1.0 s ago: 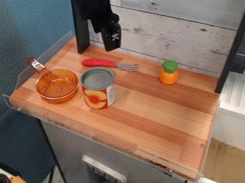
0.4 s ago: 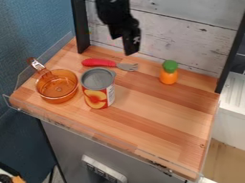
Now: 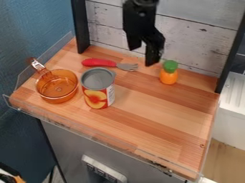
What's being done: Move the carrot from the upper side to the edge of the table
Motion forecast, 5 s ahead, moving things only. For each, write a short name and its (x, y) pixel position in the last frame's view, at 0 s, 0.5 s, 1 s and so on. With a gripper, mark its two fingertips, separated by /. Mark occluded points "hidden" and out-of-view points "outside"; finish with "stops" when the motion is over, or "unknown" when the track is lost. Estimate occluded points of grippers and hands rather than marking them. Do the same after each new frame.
orange toy carrot with green top: (169, 73) (169, 73) (169, 73) (169, 73) (169, 73) (171, 62) (169, 72) (168, 106) (166, 128) (160, 141) (158, 143)
black robot gripper: (131, 49)/(148, 65) (146, 59)/(164, 75) (150, 63)/(168, 79) (156, 68)/(172, 81) (158, 69)/(170, 79) (158, 58)/(171, 69) (154, 66)/(166, 80) (153, 98)/(163, 115) (152, 118)/(161, 138) (148, 130)/(154, 150) (149, 130)/(155, 154)

